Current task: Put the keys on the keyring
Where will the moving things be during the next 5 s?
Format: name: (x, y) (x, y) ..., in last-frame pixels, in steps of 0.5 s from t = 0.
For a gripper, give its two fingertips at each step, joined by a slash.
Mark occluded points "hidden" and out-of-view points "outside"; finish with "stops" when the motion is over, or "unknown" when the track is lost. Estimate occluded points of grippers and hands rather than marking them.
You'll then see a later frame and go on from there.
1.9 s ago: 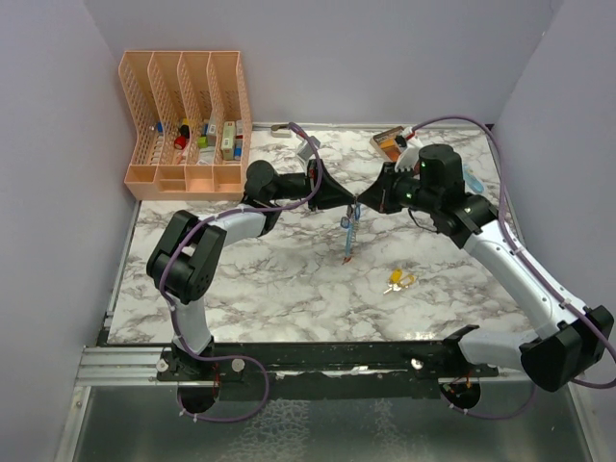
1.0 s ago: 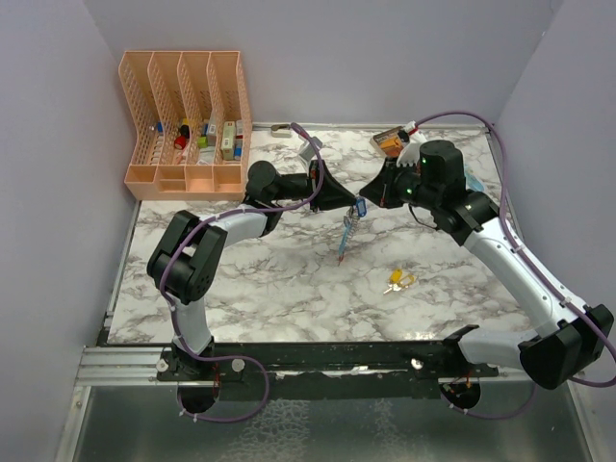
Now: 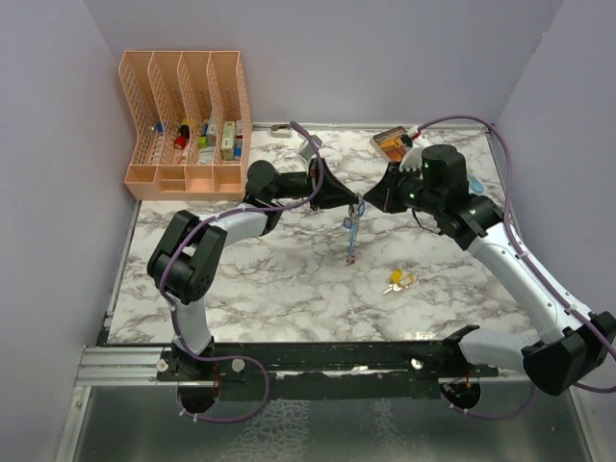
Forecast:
key with blue tag: (349, 218) (353, 218) (354, 218) (351, 217) (355, 218) (355, 218) (355, 217) (358, 217) (362, 217) (356, 217) (361, 216)
robot's right gripper: (366, 196)/(367, 195) (368, 199)/(369, 199) (369, 200)/(380, 200) (370, 196)/(379, 193) (369, 200)/(376, 197) (371, 199)/(373, 199) (369, 200)/(371, 200) (361, 204)/(362, 204) (371, 199)/(382, 193) (373, 198)/(384, 192) (381, 204)/(389, 202)

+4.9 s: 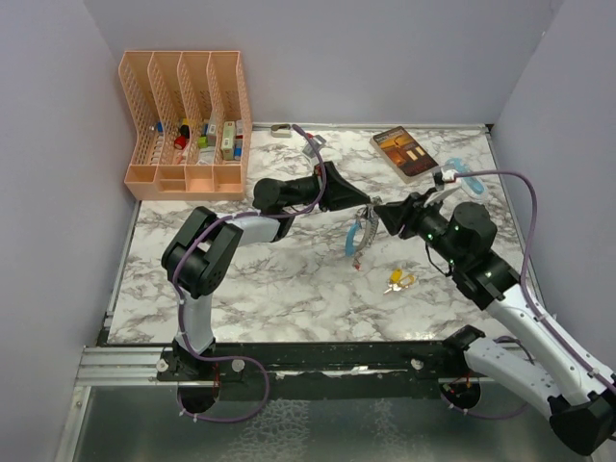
metal keyring with blue handle: (362, 230) (361, 225) (360, 219) (362, 222) (360, 220) (361, 220) (362, 218) (363, 218) (367, 215) (359, 201) (360, 203)
key with blue tag: (362, 217) (358, 214) (358, 210) (358, 211) (359, 209) (357, 210) (357, 207) (357, 208) (368, 206) (368, 196) (364, 195)
key with red tag: (356, 264) (354, 256) (349, 246) (356, 254) (353, 246) (354, 246) (354, 249) (355, 251) (355, 242) (339, 225) (348, 225)
robot's left gripper: (370, 197)/(370, 197) (370, 193)/(370, 193) (370, 188)/(370, 188) (372, 189)/(372, 189) (372, 188)/(372, 188) (370, 187)/(370, 187) (372, 184)/(372, 184) (372, 184)/(372, 184) (368, 183)/(367, 184) (355, 163)/(355, 166) (345, 145)/(349, 154)
robot's right gripper: (378, 205)/(387, 202) (391, 183)/(397, 183) (378, 181)/(382, 181) (373, 183)/(375, 183) (373, 184)/(374, 184) (372, 185)/(373, 185) (373, 181)/(373, 181) (378, 181)/(378, 182) (386, 184)/(387, 184) (376, 178)/(377, 179) (376, 180)/(377, 182)

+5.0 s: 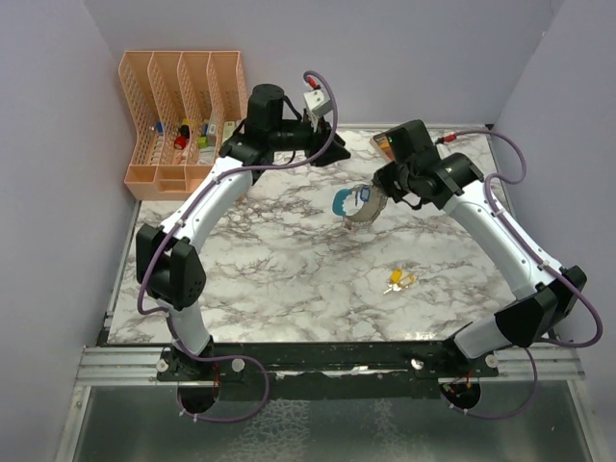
metal keyring with blue handle: (360, 203) (366, 200) (353, 191) (356, 190) (355, 190) (352, 188) (353, 189) (358, 194) (354, 191) (349, 186) (353, 191)
key with blue tag: (364, 195) (361, 186) (356, 181) (355, 179) (349, 178) (345, 176) hidden (353, 182) stops
key with red tag: (348, 225) (363, 231) (345, 208) (345, 206) (344, 213) (333, 199) (337, 200) (355, 218) (346, 212) (340, 206) (345, 213)
robot's left gripper: (345, 144)/(349, 154) (346, 159)/(349, 170) (360, 158)/(363, 170) (354, 164)/(357, 175) (356, 164)/(358, 171) (357, 168)/(357, 168) (352, 181)/(352, 181) (349, 173)/(349, 177) (353, 160)/(353, 173) (356, 162)/(356, 167) (354, 170)/(354, 170)
robot's right gripper: (376, 180)/(377, 181) (371, 172)/(372, 174) (365, 169)/(366, 171) (368, 167)/(368, 168) (365, 168)/(366, 169) stops

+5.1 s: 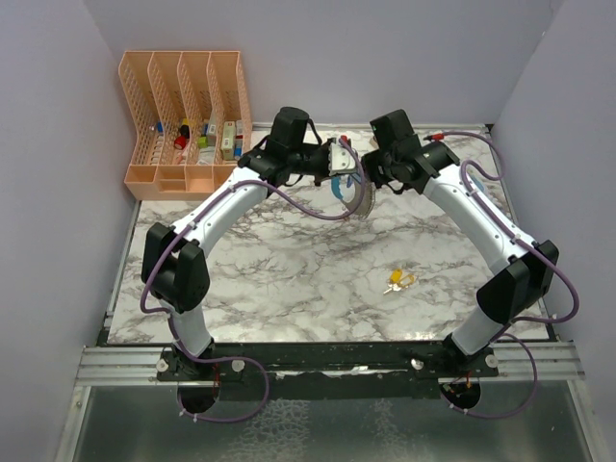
metal keyring with blue handle: (354, 193) (347, 190) (350, 188) (348, 185) (346, 186) (346, 189) (348, 187) (346, 191) (343, 194) (342, 203) (342, 230)
key with blue tag: (349, 181) hidden hidden hidden (345, 180) (344, 179) (345, 179) (341, 182) (339, 183) (345, 191) (352, 221)
key with red tag: (346, 216) (333, 212) (338, 204) (337, 205) (338, 212) (338, 215) (337, 208) (338, 211) (340, 214) (336, 225) (334, 254)
robot's left gripper: (354, 171)/(354, 171) (351, 173)/(351, 173) (347, 170)/(346, 174) (345, 164)/(345, 180) (352, 170)/(352, 180) (354, 167)/(355, 170) (353, 168)/(353, 171) (352, 170)/(352, 170) (346, 169)/(346, 170) (344, 189)/(344, 190) (346, 205)/(346, 205)
robot's right gripper: (362, 167)/(363, 168) (361, 166)/(362, 168) (359, 164)/(359, 166) (358, 164)/(358, 166) (357, 163)/(357, 165) (357, 164)/(358, 165) (358, 165)/(358, 166) (357, 163)/(359, 170) (412, 134)/(428, 151) (384, 175)/(392, 167) (371, 216)/(373, 209)

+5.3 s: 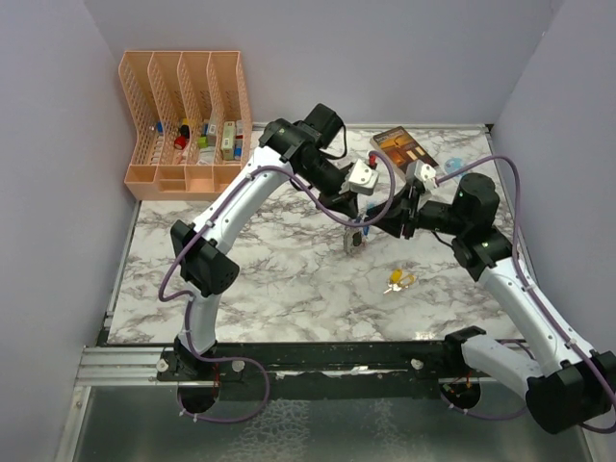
metal keyring with blue handle: (356, 232) (353, 232) (354, 236) (356, 234) (355, 237) (358, 240) (365, 233) (364, 231) (371, 230) (375, 223) (377, 221)
key with blue tag: (363, 231) (358, 223) (353, 226) (350, 225) (350, 225) (367, 229) (373, 227) (373, 224) (377, 222) (388, 215) (385, 212)
key with red tag: (350, 251) (346, 250) (342, 253) (350, 242) (346, 252) (344, 261) (376, 250) (362, 248) (359, 247) (377, 238) (380, 246)
robot's left gripper: (357, 216)/(357, 216) (358, 219)/(358, 220) (358, 219)/(358, 220) (359, 219)/(358, 220) (360, 216)/(359, 220) (361, 200)/(358, 212) (361, 207)/(358, 218) (367, 207)/(364, 217) (370, 209)/(366, 220) (372, 193)/(370, 202) (382, 183)/(380, 195)
robot's right gripper: (365, 217)/(367, 212) (361, 220)/(362, 214) (357, 221)/(358, 215) (358, 221)/(359, 218) (359, 221)/(360, 219) (366, 216)/(366, 215) (368, 209)/(368, 208) (372, 207)/(373, 205) (378, 205)/(379, 204) (383, 198)/(384, 197) (390, 192)/(391, 191)

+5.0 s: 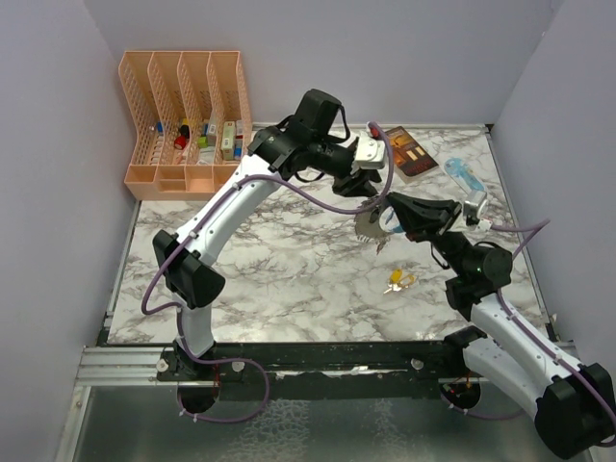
metal keyring with blue handle: (377, 221) (383, 219) (388, 218) (387, 222) (384, 229) (383, 228) (384, 227) (374, 229) (362, 231) (349, 233) (351, 236)
key with red tag: (380, 246) (365, 231) (386, 237) (375, 237) (380, 250) (376, 247) (378, 242) hidden hidden hidden (361, 262)
robot's left gripper: (382, 183)/(380, 195) (386, 189)/(383, 201) (390, 193)/(386, 206) (391, 193)/(387, 206) (390, 194)/(387, 205) (390, 196)/(387, 206) (390, 199)/(388, 207) (389, 201)/(389, 202) (377, 205)/(377, 205) (356, 215)/(356, 215) (356, 222)/(356, 222)
robot's right gripper: (390, 192)/(391, 191) (392, 189)/(393, 187) (393, 187)/(394, 185) (393, 187)/(394, 186) (397, 194)/(398, 193) (394, 196)/(395, 195) (393, 197)/(394, 196) (392, 198)/(393, 197) (393, 200)/(403, 190) (376, 199)/(386, 188) (369, 217)/(376, 209)

